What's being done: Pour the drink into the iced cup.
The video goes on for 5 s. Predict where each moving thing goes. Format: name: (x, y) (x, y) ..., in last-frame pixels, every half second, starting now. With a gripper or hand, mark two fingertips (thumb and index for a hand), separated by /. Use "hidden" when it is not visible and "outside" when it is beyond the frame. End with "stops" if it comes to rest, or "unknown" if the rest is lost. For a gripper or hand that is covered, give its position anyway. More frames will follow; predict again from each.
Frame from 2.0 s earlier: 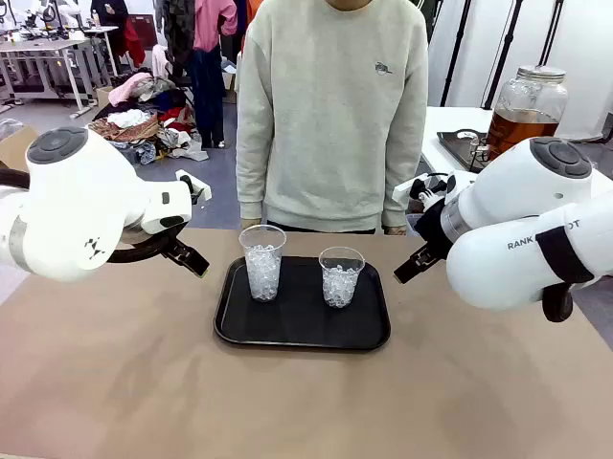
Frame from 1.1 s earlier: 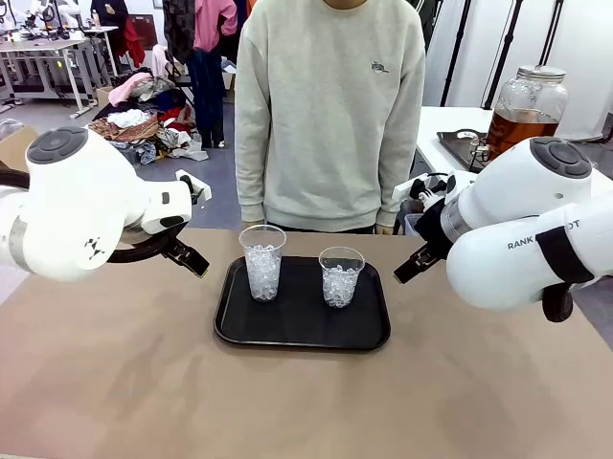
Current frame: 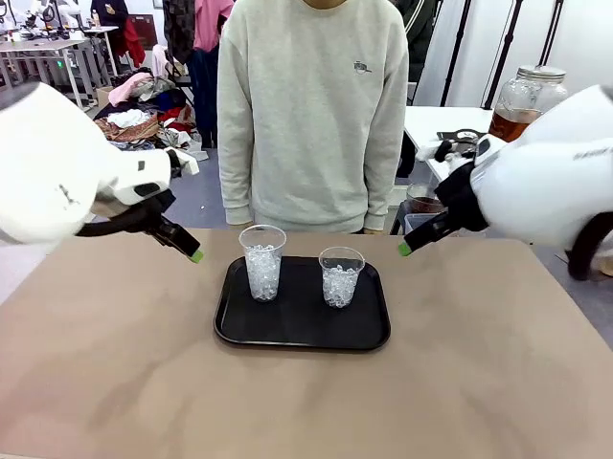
hand on the left: (251, 240)/(244, 247) (253, 239)/(246, 246) (257, 239)/(250, 246) (261, 235)/(254, 242) (257, 209)/(249, 212) (265, 228)/(259, 231) (262, 203)/(258, 208) (258, 178)/(258, 184) (255, 153)/(258, 160) (260, 182)/(264, 211) (262, 189)/(267, 218)
hand on the right: (365, 242)/(371, 249) (367, 244)/(373, 250) (370, 244)/(375, 250) (370, 242)/(375, 249) (375, 222)/(382, 226) (372, 234)/(377, 240) (374, 235)/(380, 241) (377, 235)/(382, 241) (379, 235)/(384, 242) (387, 235)/(392, 241) (389, 236)/(394, 243)
robot's left gripper: (197, 258)/(169, 241) (171, 237)/(149, 230) (167, 237)/(150, 244) (166, 238)/(149, 246) (166, 235)/(149, 247) (161, 214)/(151, 240) (163, 206)/(159, 237) (164, 208)/(163, 241) stops
robot's right gripper: (432, 236)/(401, 249) (448, 224)/(423, 224) (455, 230)/(436, 218) (455, 233)/(436, 221) (453, 238)/(436, 223) (451, 240)/(442, 211) (450, 238)/(449, 202) stops

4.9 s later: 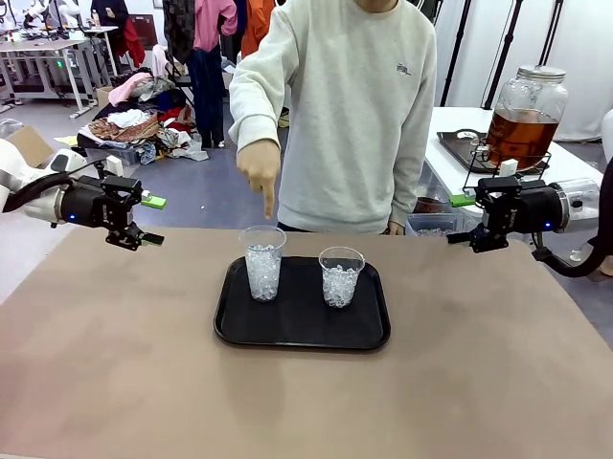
hand on the left: (263, 188)/(268, 218) (259, 191)/(264, 220) (255, 188)/(261, 216) (251, 185)/(258, 213) (248, 182)/(257, 209) (249, 180)/(258, 207) (249, 179)/(259, 206) (251, 180)/(260, 207) (252, 179)/(262, 207) (252, 177)/(261, 203) (258, 163)/(261, 178)
hand on the right: (390, 236)/(395, 243) (387, 236)/(392, 243) (383, 236)/(388, 243) (379, 235)/(384, 242) (377, 235)/(382, 242) (378, 236)/(383, 243) (381, 236)/(385, 243) (384, 237)/(388, 244) stops
robot's left gripper: (165, 208)/(164, 241) (165, 208)/(164, 241) (164, 208)/(161, 236) (173, 222)/(172, 227) (177, 231)/(178, 230) (177, 231)/(178, 228) (195, 232)/(192, 212) (218, 247)/(214, 222) (216, 245)/(211, 220) (217, 254)/(215, 228) (219, 254)/(219, 227)

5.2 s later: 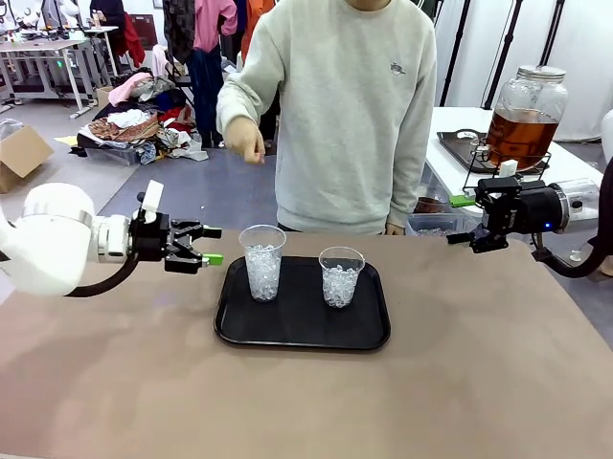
hand on the left: (262, 155)/(262, 163) (272, 212)/(267, 218) (275, 227)/(269, 233) (276, 228)/(269, 234) (276, 229)/(269, 234) (275, 229)/(268, 234) (275, 228)/(269, 234) (275, 228)/(268, 234) (273, 229)/(266, 234) (270, 230)/(264, 236) (267, 231)/(260, 237)
robot's left gripper: (223, 260)/(222, 235) (229, 267)/(230, 242) (230, 267)/(230, 242) (235, 267)/(235, 241) (238, 270)/(239, 244) (241, 275)/(243, 248) (244, 277)/(247, 250) (250, 276)/(253, 250) (256, 276)/(259, 250) (262, 274)/(264, 249) (270, 273)/(272, 249)

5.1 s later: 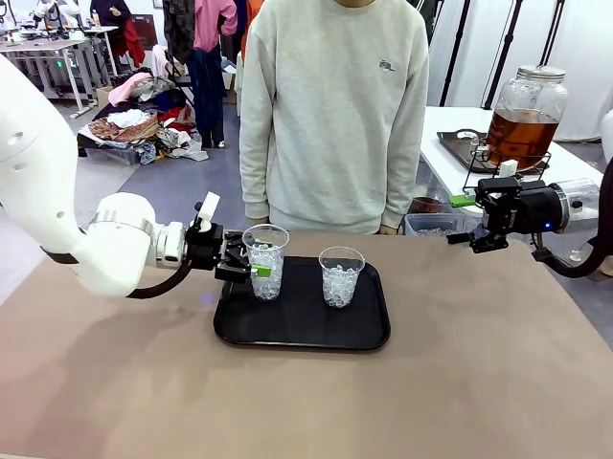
tall clear plastic cup with ice: (266, 262) (266, 262) (267, 262) (269, 257) (268, 240) (269, 225) (269, 211) (269, 199) stops
hand on the left: (266, 231)/(260, 237) (264, 233)/(257, 239) (260, 233)/(254, 239) (259, 234)/(253, 239) (261, 228)/(252, 232) (276, 198)/(252, 193) (290, 167)/(251, 153) (301, 145)/(251, 125) (300, 158)/(252, 140) (298, 170)/(252, 156) (297, 178)/(253, 165)
hand on the right: (380, 239)/(385, 246) (377, 240)/(381, 247) (373, 241)/(378, 248) (372, 241)/(377, 248) (373, 242)/(378, 249) (374, 242)/(379, 248) (375, 241)/(379, 248) (377, 241)/(382, 248) (384, 241)/(389, 247) (391, 240)/(396, 247) (395, 242)/(400, 248)
robot's left gripper: (271, 273)/(272, 249) (273, 275)/(275, 252) (277, 274)/(278, 253) (281, 268)/(281, 253) (280, 244)/(278, 229) (281, 206)/(278, 192) stops

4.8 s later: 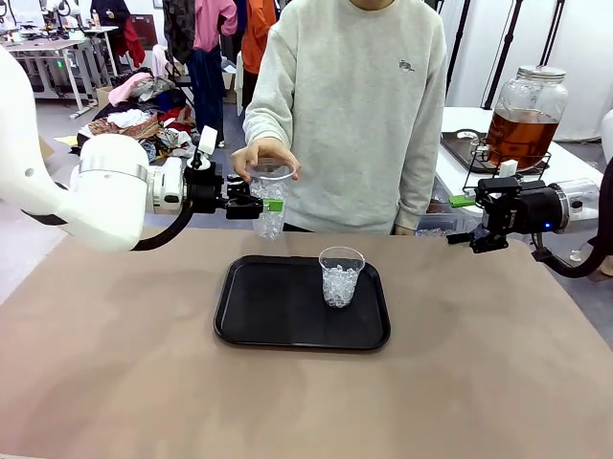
tall clear plastic cup with ice: (269, 198) (269, 198) (269, 197) (266, 195) (276, 190) (289, 194) (337, 188) (393, 178) (428, 178) (450, 178) (454, 177)
hand on the left: (297, 178)/(253, 165) (297, 178)/(253, 165) (297, 178)/(253, 164) (293, 176)/(250, 164) (301, 169)/(262, 158) (313, 171)/(285, 163) (348, 165)/(353, 158) (406, 155)/(422, 149) (452, 147)/(462, 140) (480, 142)/(487, 134) (481, 140)/(489, 133)
hand on the right: (396, 240)/(400, 247) (394, 244)/(398, 251) (392, 240)/(397, 247) (389, 240)/(394, 247) (384, 238)/(389, 244) (378, 227)/(384, 232) (378, 199)/(385, 208) (405, 178)/(411, 184) (433, 176)/(441, 175) (452, 173)/(461, 168) (455, 170)/(464, 166)
robot's left gripper: (282, 206)/(280, 193) (282, 206)/(280, 193) (282, 206)/(280, 192) (279, 210)/(275, 191) (258, 230)/(257, 208) (225, 250)/(229, 225) (203, 256)/(211, 228) (193, 256)/(203, 228) stops

